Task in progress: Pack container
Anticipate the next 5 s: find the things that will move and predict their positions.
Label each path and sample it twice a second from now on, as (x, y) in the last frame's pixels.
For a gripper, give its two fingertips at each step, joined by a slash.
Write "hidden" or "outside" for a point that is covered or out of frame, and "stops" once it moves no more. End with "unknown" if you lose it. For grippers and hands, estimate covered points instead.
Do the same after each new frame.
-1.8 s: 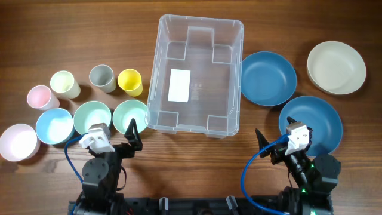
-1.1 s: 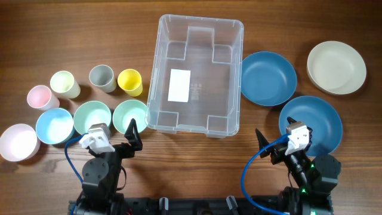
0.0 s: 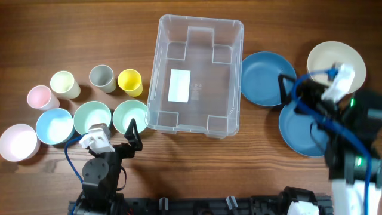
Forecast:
dark blue plate: (310, 126) (310, 126) (310, 126) (310, 123) (313, 102) (324, 59) (211, 45) (207, 52) (203, 59) (198, 66) (198, 66)
robot's right gripper: (281, 74)/(307, 79) (321, 107)/(340, 134) (335, 128)/(347, 158) (315, 143)/(321, 156) (322, 151)/(322, 152) (340, 84)/(340, 84) (237, 52)/(237, 52) (216, 47)/(216, 47) (215, 47)/(222, 49) (267, 32)/(279, 38) (356, 75)/(365, 94)

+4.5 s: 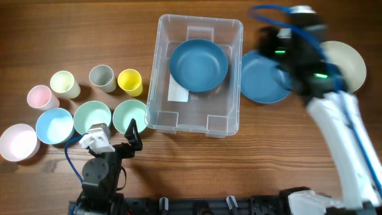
cream plate: (336, 67) (336, 67) (336, 67) (331, 40) (271, 28) (201, 49) (196, 64) stops
dark blue plate: (267, 76) (267, 76) (267, 76) (267, 76) (267, 76) (267, 76) (267, 76) (267, 76) (270, 72) (274, 68) (238, 45)
robot's right gripper: (267, 32)/(279, 38) (356, 75)/(365, 94) (336, 89)/(341, 101) (353, 86)/(353, 87) (268, 46)/(268, 46) (220, 50)/(228, 52) (276, 45)/(295, 55) (286, 76)/(302, 87) (282, 90)/(288, 95) (289, 93)/(289, 93) (301, 47)/(301, 47)

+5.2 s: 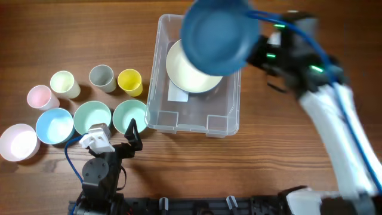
dark blue plate: (220, 35) (208, 49) (196, 64) stops
pink bowl: (20, 143) (20, 143) (20, 143) (20, 143) (20, 143) (20, 143) (20, 143) (17, 133) (4, 85) (150, 48) (172, 69)
robot's left gripper: (104, 125)/(133, 120) (104, 125)/(133, 120) (104, 125)/(133, 120) (110, 124)/(137, 121) (25, 128)/(54, 98) (22, 147)/(36, 112) (12, 170)/(3, 142) (14, 160)/(12, 149) outside (168, 62)/(168, 62) (195, 95)/(196, 95)
robot's right gripper: (251, 49)/(251, 49) (217, 54)/(229, 59) (335, 43)/(350, 67) (342, 45)/(358, 74) stops

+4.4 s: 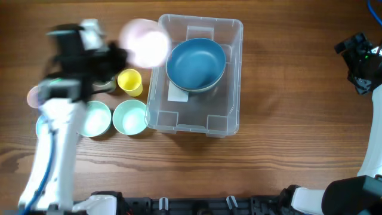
pink bowl: (145, 44) (168, 65) (190, 87) (213, 108) stops
light blue bowl: (55, 126) (55, 126) (55, 126) (55, 126) (55, 126) (55, 126) (55, 126) (59, 137) (136, 96) (202, 79) (215, 104)
robot's left gripper: (130, 53)/(130, 53) (193, 93)/(194, 93) (196, 98)/(203, 98) (171, 84)/(188, 83) (84, 95)/(100, 79) (35, 131)/(45, 112) (49, 150)/(54, 136) (54, 154)/(54, 154) (58, 78)/(58, 78) (186, 86)/(186, 86) (192, 99)/(203, 102)

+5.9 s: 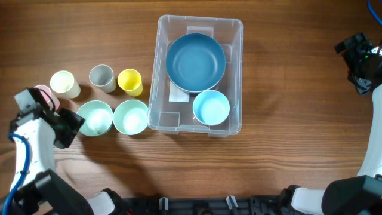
mint green bowl: (94, 118) (93, 125) (145, 91) (203, 94) (212, 106) stops
mint green bowl: (130, 117) (130, 117) (130, 117) (130, 117) (131, 117) (132, 117) (121, 97) (128, 75) (209, 99) (212, 107) (212, 107)
robot's left gripper: (75, 136)/(83, 123) (87, 141)/(87, 141) (110, 65)/(110, 65) (198, 103)/(202, 104) (122, 93)/(136, 88) (113, 132)/(126, 124) (122, 133)/(122, 133) (108, 69)/(108, 69) (189, 101)/(199, 102) (186, 99)/(196, 100) (24, 106)/(38, 87)

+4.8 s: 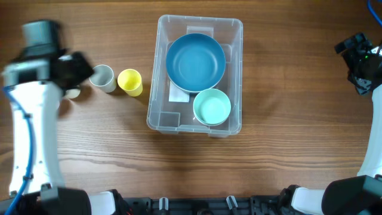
pink cup: hidden (43, 99) (33, 101) (137, 90) (181, 96) (173, 98) stops
cream cup: (65, 84) (65, 84) (65, 84) (65, 84) (65, 84) (65, 84) (65, 84) (57, 85) (74, 84) (167, 79) (173, 95)
robot's left gripper: (73, 82)/(92, 69) (23, 120)/(32, 102) (27, 113)/(27, 112) (133, 75)/(134, 75) (170, 97)/(170, 97) (165, 97)/(174, 97) (65, 82)/(85, 69) (59, 101)/(66, 93) (51, 87)/(52, 87) (161, 82)/(161, 82) (113, 80)/(134, 74)

